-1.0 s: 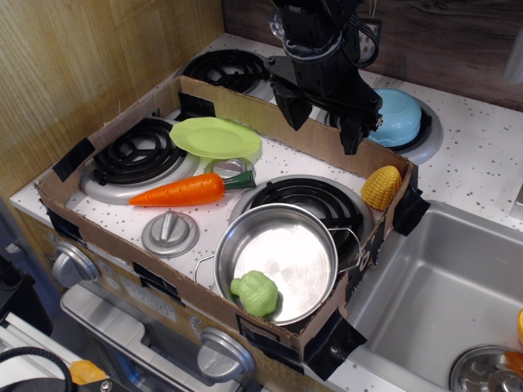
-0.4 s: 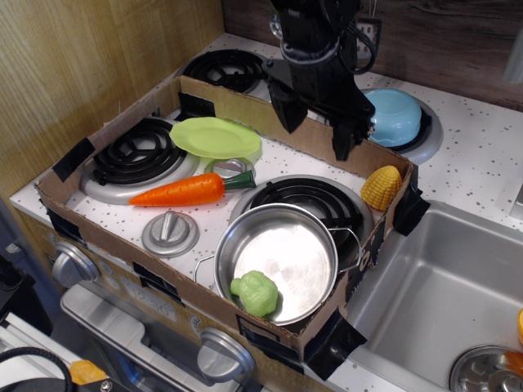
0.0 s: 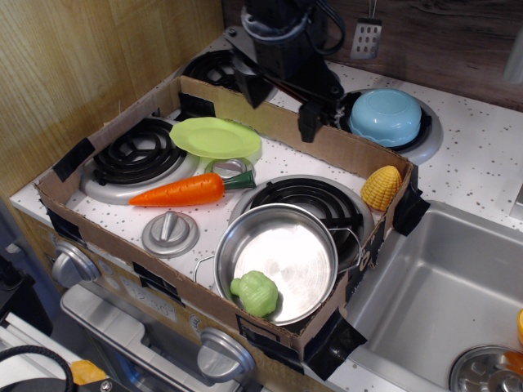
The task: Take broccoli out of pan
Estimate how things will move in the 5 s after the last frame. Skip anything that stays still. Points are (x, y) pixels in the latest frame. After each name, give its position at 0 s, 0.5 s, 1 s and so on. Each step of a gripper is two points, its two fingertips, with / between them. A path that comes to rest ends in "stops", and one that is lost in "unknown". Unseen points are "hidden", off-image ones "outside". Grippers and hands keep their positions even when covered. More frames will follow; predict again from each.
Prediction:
green toy broccoli: (256, 293) (256, 293) (256, 293) (256, 293) (256, 293) (258, 294) (261, 296) (264, 285) (278, 240) (298, 173) (324, 134)
black robot gripper: (254, 108)/(307, 142) (245, 160)/(307, 188) (241, 213)/(309, 238) (246, 247)/(312, 273) (248, 274)/(313, 300) (236, 283)/(301, 305) (231, 300)/(298, 318) (248, 289)/(284, 303) (266, 240)/(296, 252) (287, 168)/(313, 180) (313, 127)/(334, 140)

